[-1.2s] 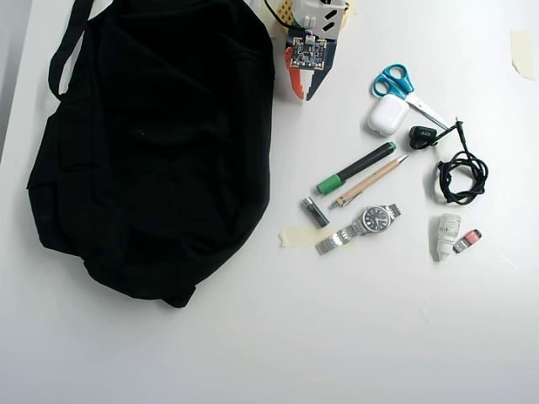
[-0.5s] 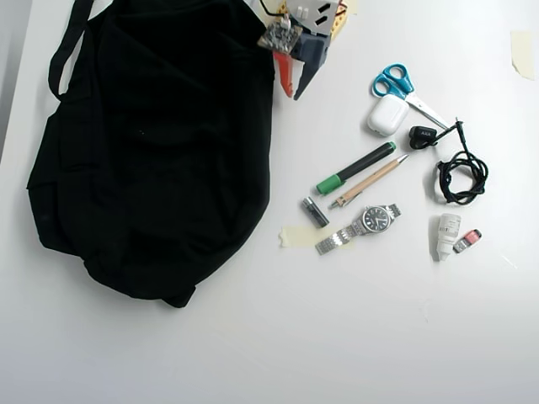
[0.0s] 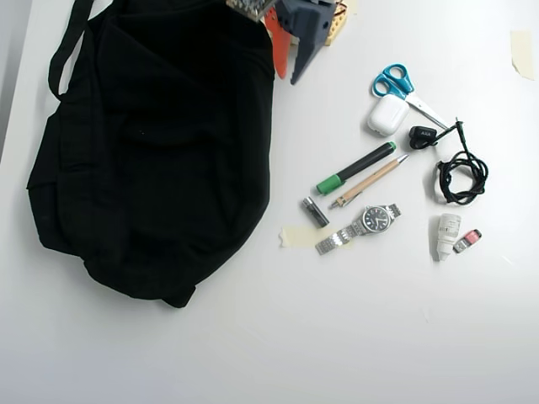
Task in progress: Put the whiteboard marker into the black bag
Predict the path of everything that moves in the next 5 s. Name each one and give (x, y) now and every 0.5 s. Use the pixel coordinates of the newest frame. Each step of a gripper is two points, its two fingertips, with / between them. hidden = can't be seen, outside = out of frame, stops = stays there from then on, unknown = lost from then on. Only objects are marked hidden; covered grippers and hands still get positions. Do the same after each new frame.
gripper: (294, 88)/(288, 86) (369, 130)/(346, 124) (372, 157)/(344, 148) (371, 178)/(344, 170) (375, 180)/(354, 174) (374, 184)/(355, 179) (376, 185)/(355, 179) (364, 177)/(343, 169) (361, 173)/(341, 166) (356, 173)/(345, 168) (356, 175)/(351, 173)

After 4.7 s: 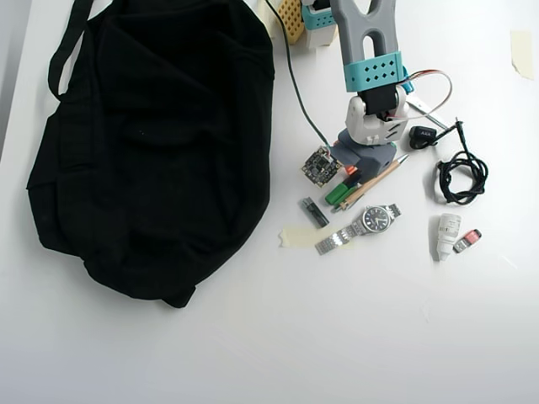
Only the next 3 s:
black whiteboard marker with green cap: (361, 173) (337, 169) (217, 150) (175, 180) stops
gripper: (355, 174)/(350, 172) (337, 177)/(332, 175) (217, 159)/(213, 155) (229, 129)/(218, 118) (315, 97)/(314, 97) (302, 100)/(302, 100) (297, 101)/(296, 101)

